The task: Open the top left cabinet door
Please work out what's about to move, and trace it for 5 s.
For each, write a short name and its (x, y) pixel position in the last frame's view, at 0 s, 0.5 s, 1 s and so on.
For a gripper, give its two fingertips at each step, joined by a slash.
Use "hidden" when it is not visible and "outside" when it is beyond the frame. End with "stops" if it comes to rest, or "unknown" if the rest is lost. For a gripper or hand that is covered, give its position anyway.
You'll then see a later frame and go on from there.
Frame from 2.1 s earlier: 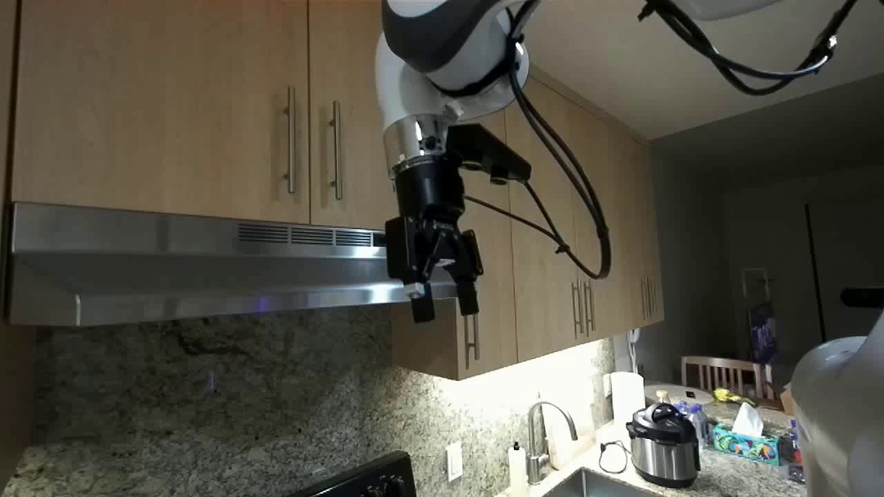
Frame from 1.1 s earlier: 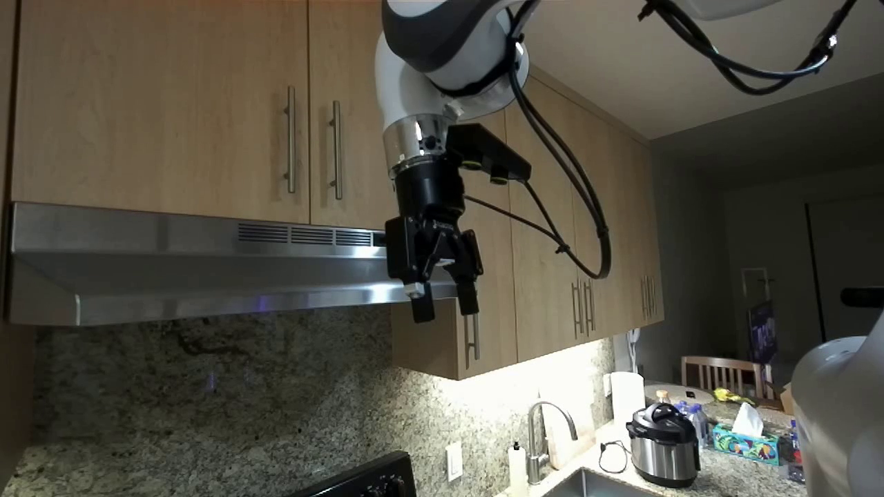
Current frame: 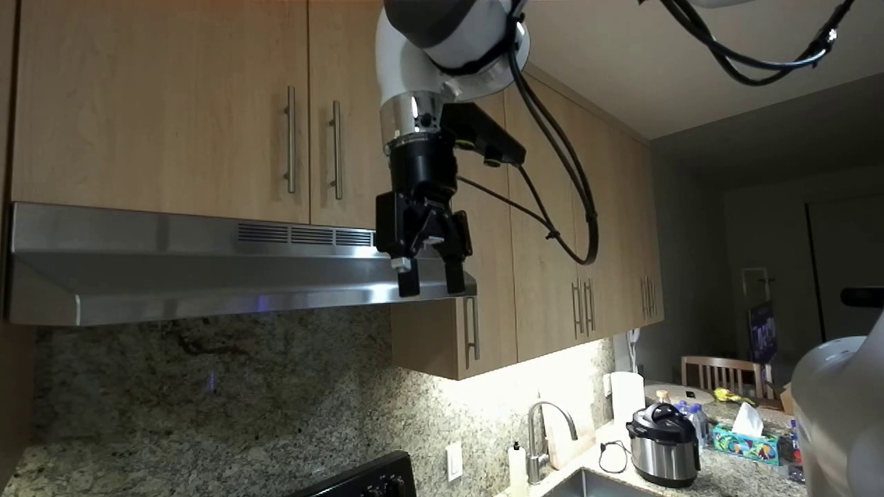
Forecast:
gripper: (456, 293)/(413, 297) (420, 246)/(374, 244) (401, 193)/(356, 187) (400, 192)/(355, 186) (375, 166)/(329, 150) (348, 145)/(302, 124) (347, 143)/(301, 122) (332, 126)/(286, 101) (320, 125)/(275, 97) (306, 120)/(263, 86) (307, 136)/(267, 105)

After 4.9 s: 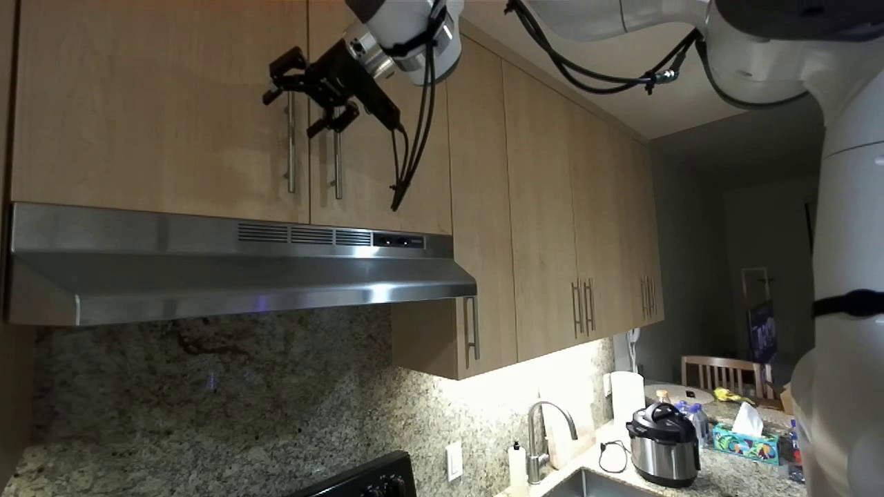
gripper: (307, 134)/(267, 103) (300, 143)/(263, 114) (289, 146)/(254, 116) (284, 144)/(255, 108) (284, 142)/(259, 104) (286, 127)/(262, 90) (289, 118)/(264, 78) (290, 113)/(261, 77) (292, 108)/(259, 77) (295, 99)/(260, 67) (294, 88)/(261, 50)

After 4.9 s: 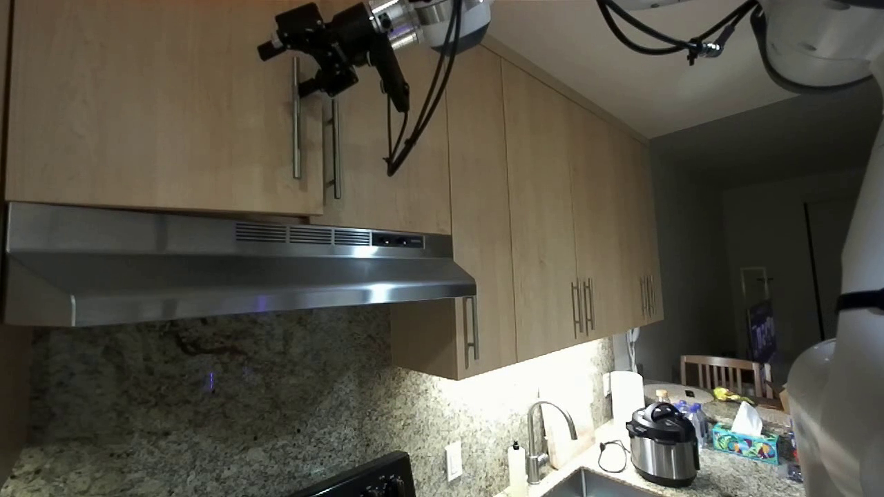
gripper: (294, 92)/(261, 56) (292, 78)/(260, 36) (289, 69)/(249, 27) (287, 64)/(239, 24) (285, 59)/(231, 20) (279, 49)/(216, 10) (261, 25)/outside (243, 7)/outside (237, 0)/outside outside outside

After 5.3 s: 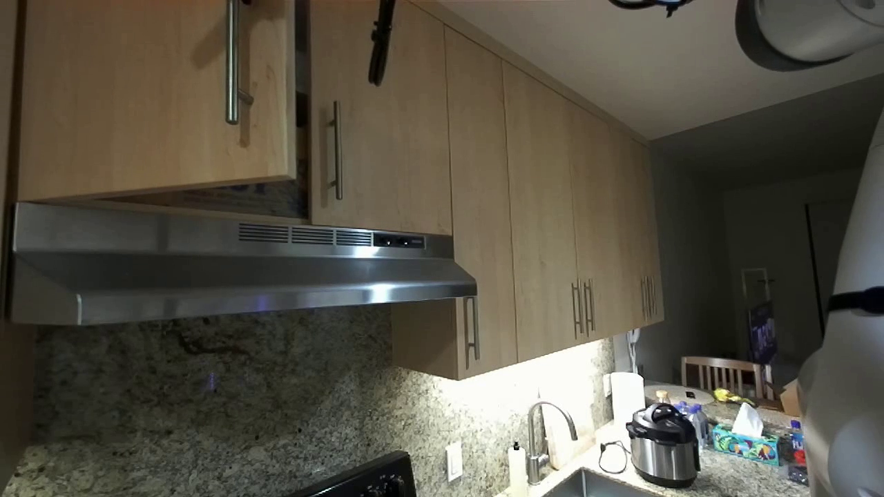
wooden cabinet door: (155, 90) (156, 90) (158, 91) (159, 91) (159, 91) (159, 91) (159, 91) (159, 91) (159, 91) (151, 89) (130, 86)
gripper: outside (253, 6)/outside (258, 5)/outside outside outside (395, 0)/outside (384, 48)/(333, 4) (376, 76)/(326, 35) (361, 96)/(308, 58) (350, 90)/(297, 51) (307, 40)/outside

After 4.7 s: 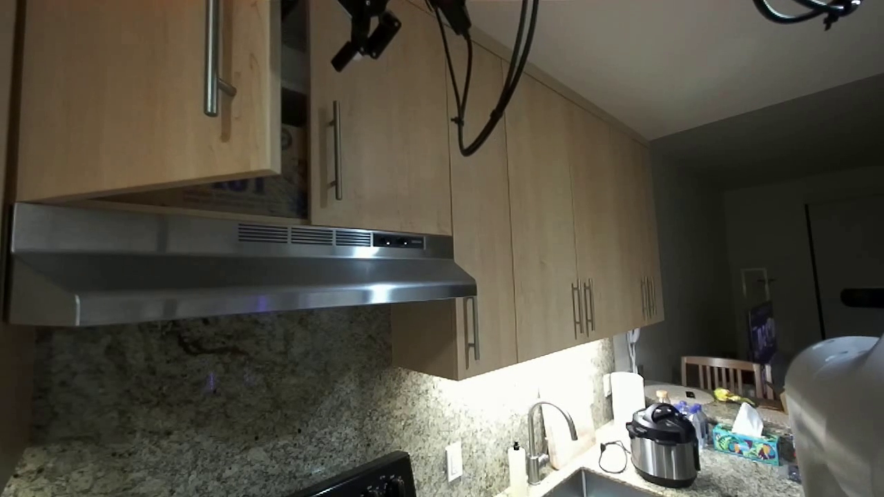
wooden cabinet door: (146, 88) (113, 83) (67, 79) (20, 84) stops
gripper: (334, 66)/(279, 19) (283, 35)/outside (211, 15)/outside outside outside (291, 42)/outside (384, 166)/(338, 152) (435, 264)/(386, 266) (456, 322)/(408, 332) (465, 364)/(418, 377) (468, 372)/(422, 386)

